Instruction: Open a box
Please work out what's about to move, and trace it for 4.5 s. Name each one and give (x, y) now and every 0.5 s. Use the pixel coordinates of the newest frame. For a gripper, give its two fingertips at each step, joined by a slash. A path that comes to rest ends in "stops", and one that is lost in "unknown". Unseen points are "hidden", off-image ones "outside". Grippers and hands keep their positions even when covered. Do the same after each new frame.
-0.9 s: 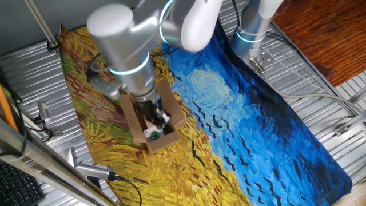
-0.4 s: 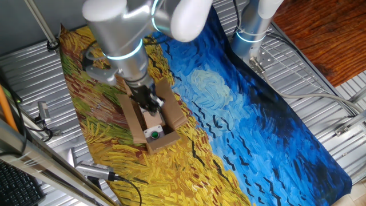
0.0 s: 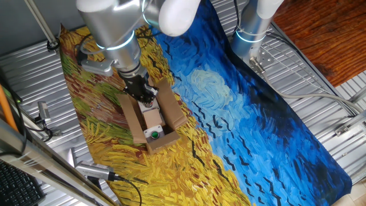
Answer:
gripper: (148, 106)/(148, 106) (147, 104)/(147, 104) (144, 96)/(144, 96) (129, 80)/(129, 80) (126, 77)/(126, 77) (122, 77)/(122, 77) (108, 72)/(108, 72) (109, 72)/(109, 72) (105, 79)/(105, 79) (107, 78)/(107, 78)

